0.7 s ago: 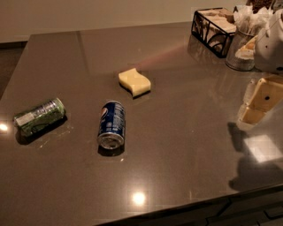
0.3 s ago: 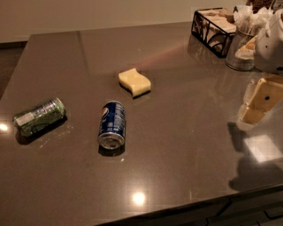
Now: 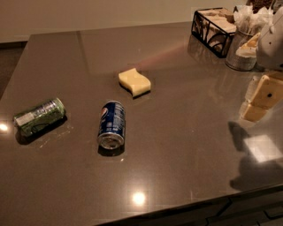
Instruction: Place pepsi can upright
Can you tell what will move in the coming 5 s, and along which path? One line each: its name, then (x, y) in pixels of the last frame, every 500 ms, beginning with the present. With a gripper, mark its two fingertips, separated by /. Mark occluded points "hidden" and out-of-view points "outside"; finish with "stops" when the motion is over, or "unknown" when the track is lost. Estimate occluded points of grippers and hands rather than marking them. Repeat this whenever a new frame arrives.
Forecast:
robot gripper: (245, 125)/(237, 53) (230, 113)/(223, 50) (203, 109)/(206, 54) (172, 109)/(186, 60) (143, 111)/(175, 70) (123, 113)/(171, 77) (121, 113)/(170, 79) (108, 114)/(162, 87) (93, 116)/(155, 95) (82, 117)/(149, 102) (80, 120)/(148, 110)

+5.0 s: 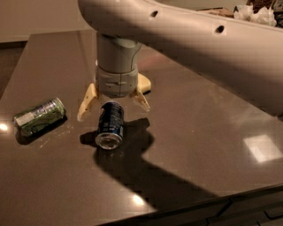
blue pepsi can: (110, 125) (109, 125) (112, 125) (112, 118) (113, 111) (113, 104) (115, 101) (117, 102) (119, 102) (122, 104) (125, 107)
robot gripper: (80, 120)/(148, 110) (84, 124)/(142, 116) (96, 128)/(129, 123) (97, 124)/(125, 115) (98, 117)/(120, 105) (98, 107)/(115, 95) (100, 105)/(114, 91) (103, 106)/(114, 90) (106, 107)/(115, 90) (111, 111)/(119, 92) (115, 113)/(122, 94)

